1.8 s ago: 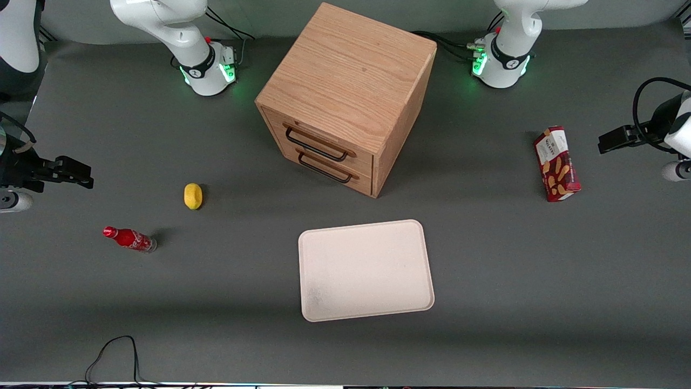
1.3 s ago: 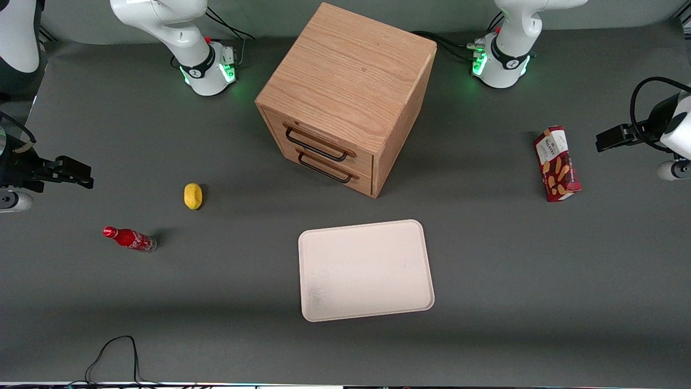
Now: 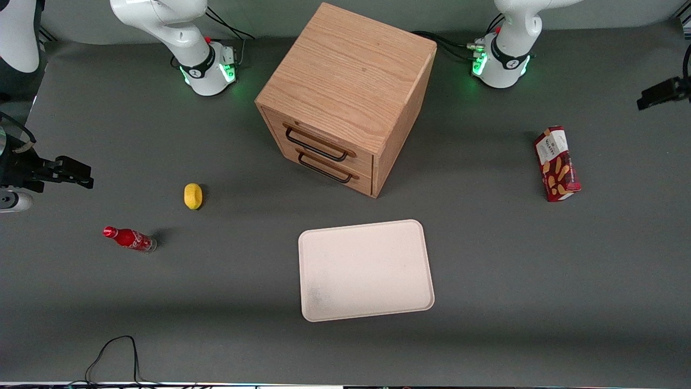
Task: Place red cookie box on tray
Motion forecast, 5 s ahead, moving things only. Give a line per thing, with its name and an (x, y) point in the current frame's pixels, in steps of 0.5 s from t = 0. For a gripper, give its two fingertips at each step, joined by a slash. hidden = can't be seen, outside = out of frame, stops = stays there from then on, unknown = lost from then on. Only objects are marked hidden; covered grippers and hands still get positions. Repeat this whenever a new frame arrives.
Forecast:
red cookie box: (557, 164) (557, 164) (557, 164) (557, 164) (557, 164) (557, 164) (562, 163) (568, 162) (593, 150) (644, 125) (645, 127)
gripper: (640, 104)/(688, 96) (619, 74)/(662, 66) (594, 109)/(631, 104) (565, 142)/(597, 139) (550, 163)/(578, 160) (547, 164)/(575, 162) (556, 164)/(564, 164) (560, 165)/(561, 165) (594, 152)/(595, 152) (655, 119)/(656, 119) (658, 127)/(660, 127)

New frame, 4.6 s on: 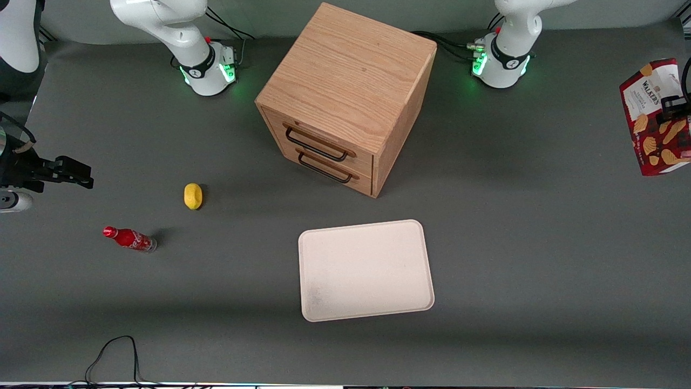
red cookie box: (659, 118) (638, 132) (553, 167) (455, 220) (422, 251) (418, 263) stops
gripper: (659, 120)/(661, 120) (650, 131)/(651, 131) (547, 166)/(548, 165) (443, 226)/(444, 226) (427, 258)/(428, 258) (421, 263)/(422, 263) (416, 262)/(417, 262) (417, 264)/(418, 263) (410, 265)/(425, 263) (404, 268)/(435, 262) (435, 249)/(469, 242)

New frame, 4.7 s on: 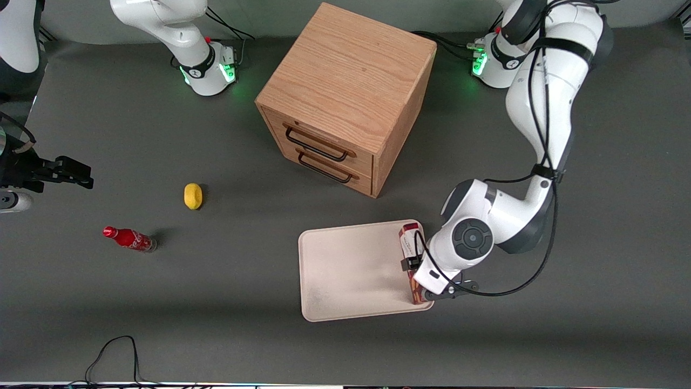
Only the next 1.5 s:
gripper: (411, 266)/(443, 260) (461, 225)/(499, 221) (549, 180)/(593, 178) (582, 165)/(627, 159)

